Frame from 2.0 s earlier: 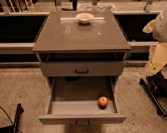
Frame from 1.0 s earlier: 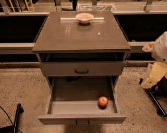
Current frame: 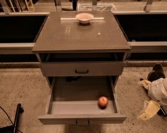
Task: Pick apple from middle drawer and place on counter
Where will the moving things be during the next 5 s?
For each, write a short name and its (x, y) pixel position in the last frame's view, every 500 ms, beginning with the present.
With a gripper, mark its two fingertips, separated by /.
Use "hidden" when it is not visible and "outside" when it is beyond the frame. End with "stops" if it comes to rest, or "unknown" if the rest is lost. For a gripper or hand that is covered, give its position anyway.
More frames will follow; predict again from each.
robot gripper with yellow fingers: (140, 118)/(139, 83) (128, 117)/(127, 84) (117, 115)/(115, 85) (107, 113)/(106, 86) (102, 111)/(101, 89) (101, 109)/(101, 87) (103, 109)/(103, 84) (105, 109)/(103, 84) (108, 108)/(104, 84) (109, 110)/(104, 88) (108, 112)/(103, 91)

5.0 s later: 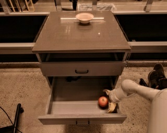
red apple: (103, 102) (103, 102) (104, 102) (101, 100) (93, 97) (87, 92) (87, 88) (86, 75) (82, 62) (79, 50) (81, 43)
robot gripper with yellow fingers: (108, 112)/(103, 91) (105, 111)/(102, 92) (104, 108)/(103, 96) (101, 107)/(100, 95) (94, 104)/(91, 90) (89, 100)/(84, 86) (89, 96)/(84, 81) (86, 84)/(83, 67) (82, 71)/(79, 54) (79, 60)/(77, 42) (80, 52)/(81, 36)

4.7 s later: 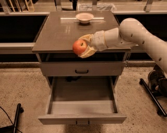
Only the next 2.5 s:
red apple: (80, 47) (82, 41) (81, 39) stops
robot gripper with yellow fingers: (79, 56)/(78, 39) (80, 50)/(82, 35) (80, 48)/(83, 33) stops

